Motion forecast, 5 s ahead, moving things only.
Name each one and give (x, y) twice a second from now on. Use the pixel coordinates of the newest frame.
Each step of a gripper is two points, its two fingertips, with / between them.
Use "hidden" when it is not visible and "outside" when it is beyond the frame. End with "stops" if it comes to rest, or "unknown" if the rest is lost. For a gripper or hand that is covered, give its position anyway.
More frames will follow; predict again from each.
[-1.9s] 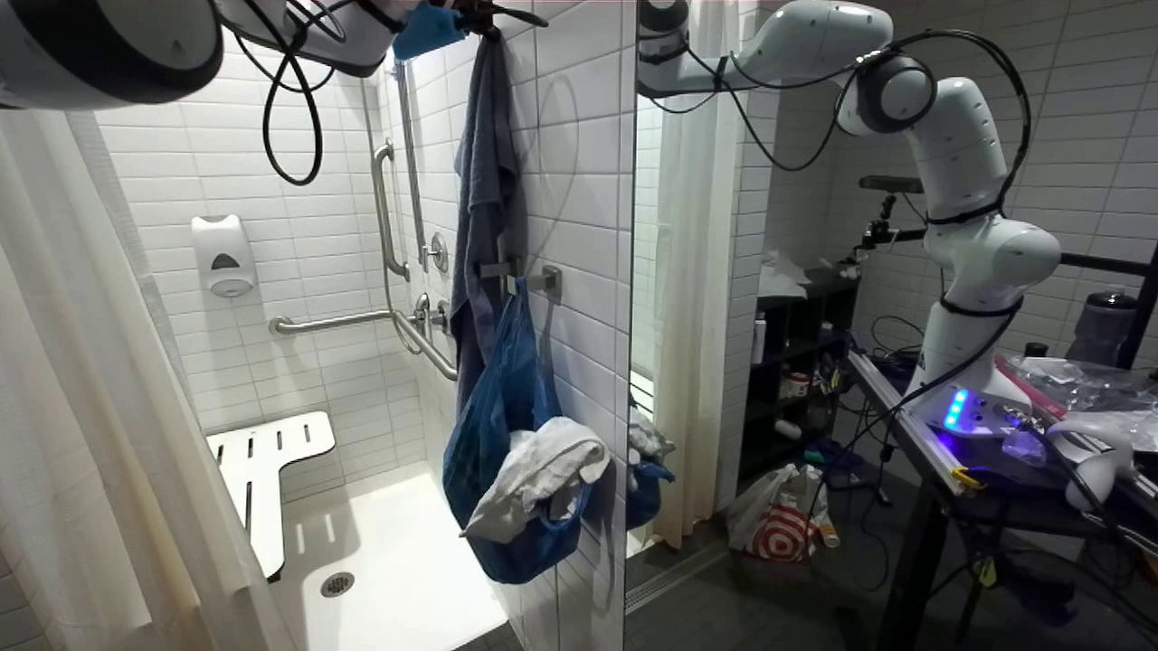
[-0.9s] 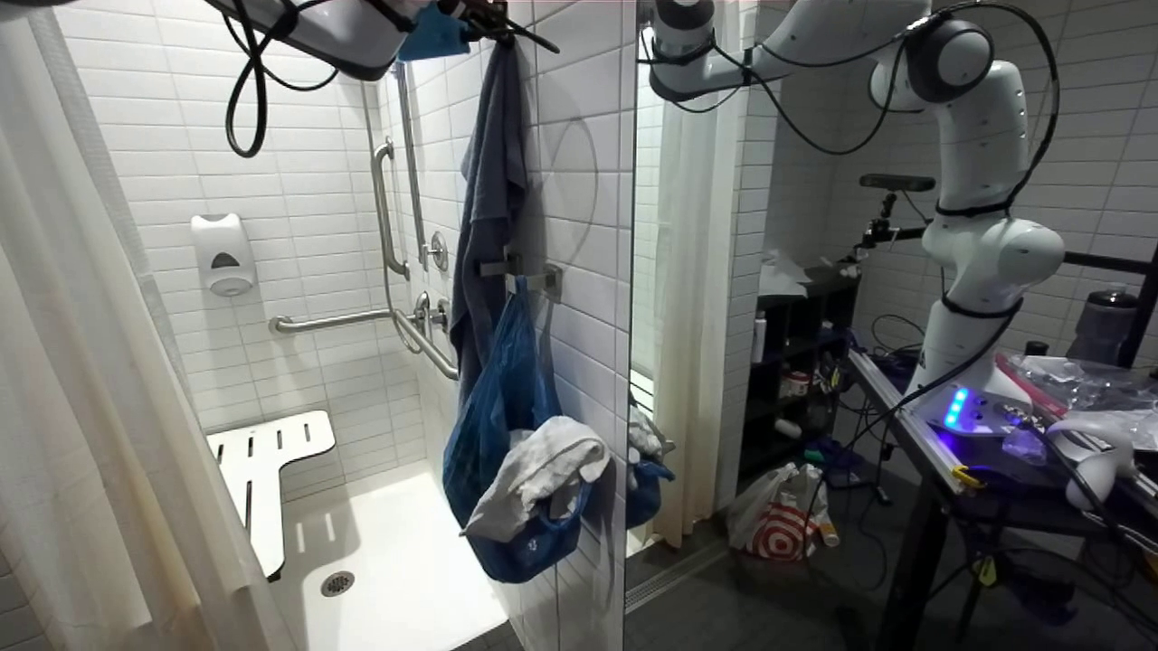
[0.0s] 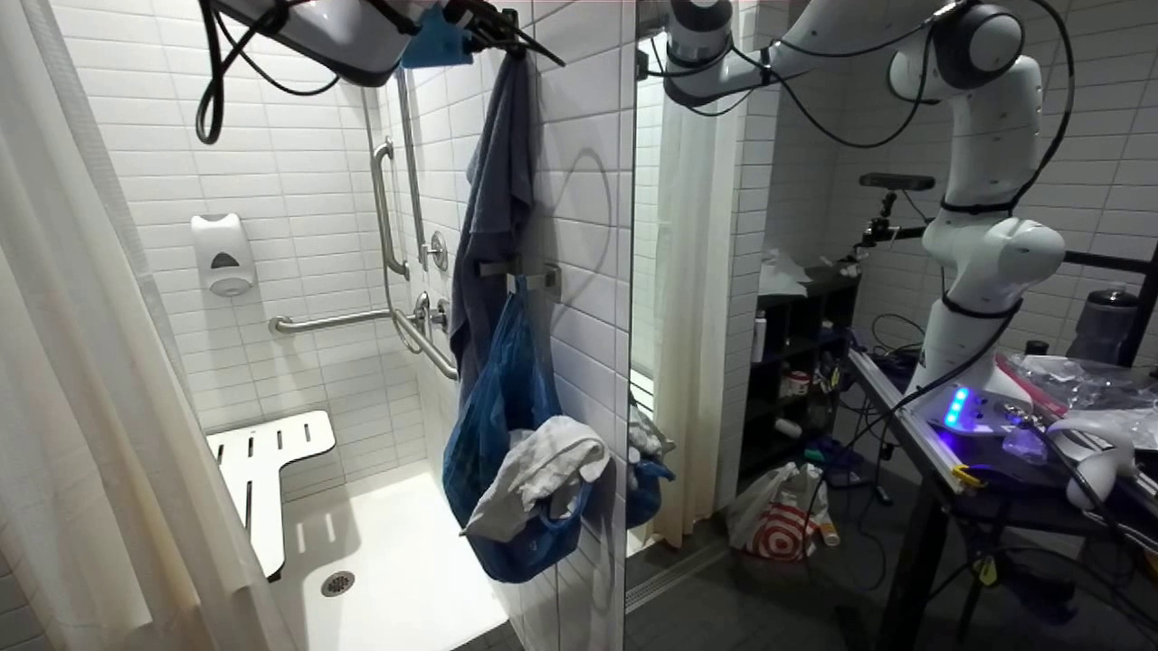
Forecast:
blue-gray towel: (490, 239) (490, 250) (492, 257) (492, 257) (487, 259) (486, 262) (487, 264) (489, 264) (487, 256) stops
gripper: (524, 57)/(523, 57) (532, 68)/(532, 68) (538, 75)/(537, 75) (538, 76)/(537, 76) (517, 78)/(503, 78) (518, 81)/(497, 82) (548, 84)/(512, 84) (556, 83)/(526, 79) (546, 65)/(512, 70) (529, 46)/(493, 59) (520, 45)/(486, 62)

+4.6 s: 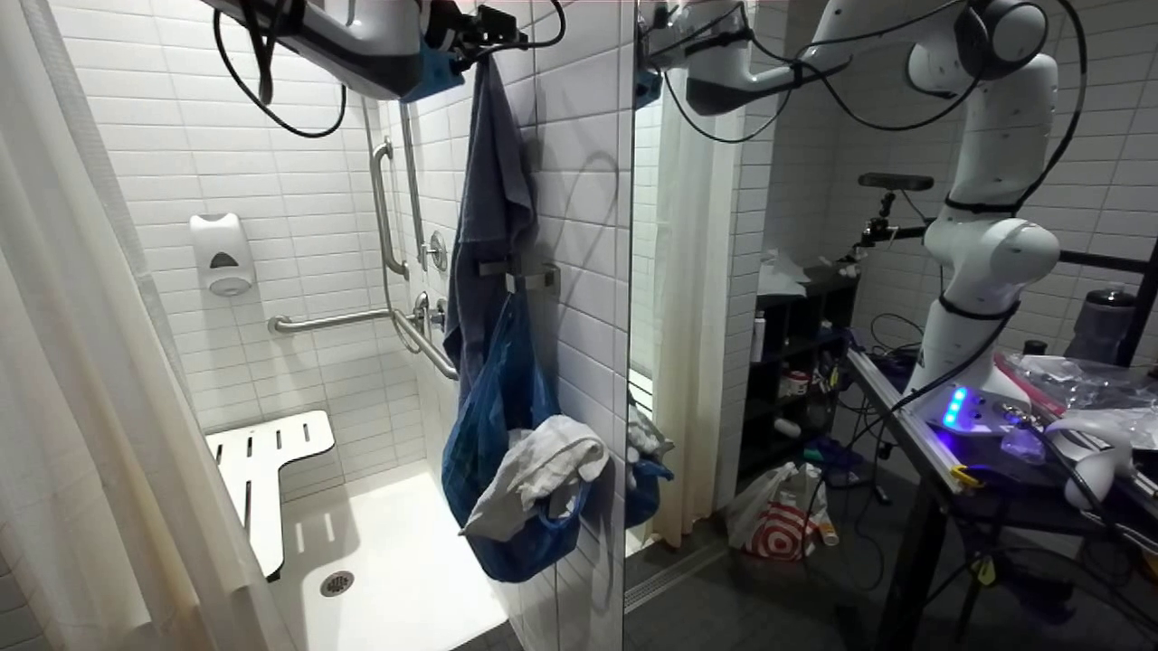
blue-gray towel: (485, 244) (484, 250) (483, 254) (483, 256) (483, 259) (483, 262) (483, 265) (485, 272) (486, 277) (486, 277) (479, 296)
gripper: (526, 44)/(490, 58) (521, 47)/(486, 64) (521, 55)/(487, 72) (521, 56)/(487, 72) (523, 67)/(489, 83) (524, 69)/(489, 85) (524, 71)/(490, 86) (523, 87)/(498, 96) (514, 94)/(509, 95) (517, 93)/(506, 96) (519, 91)/(489, 101)

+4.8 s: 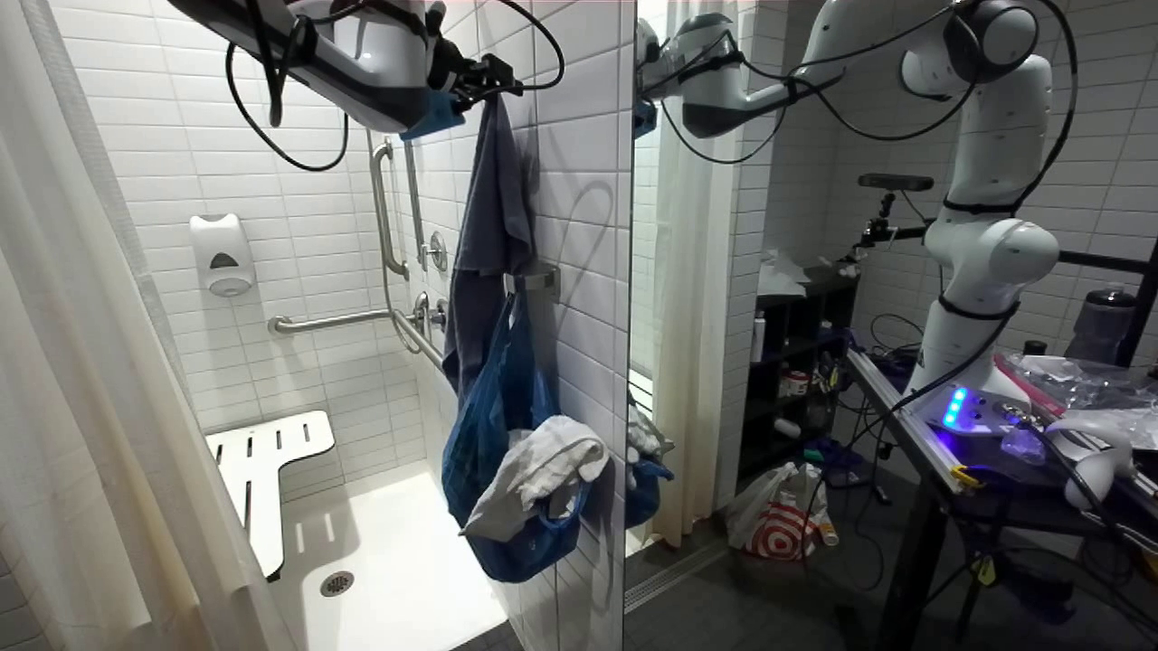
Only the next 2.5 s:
blue-gray towel: (485, 277) (470, 324) (460, 374) (471, 424) stops
gripper: (521, 90)/(499, 98) (498, 116)/(457, 121) (475, 154)/(431, 157) (492, 112)/(449, 118) (501, 93)/(458, 101) (502, 90)/(459, 98)

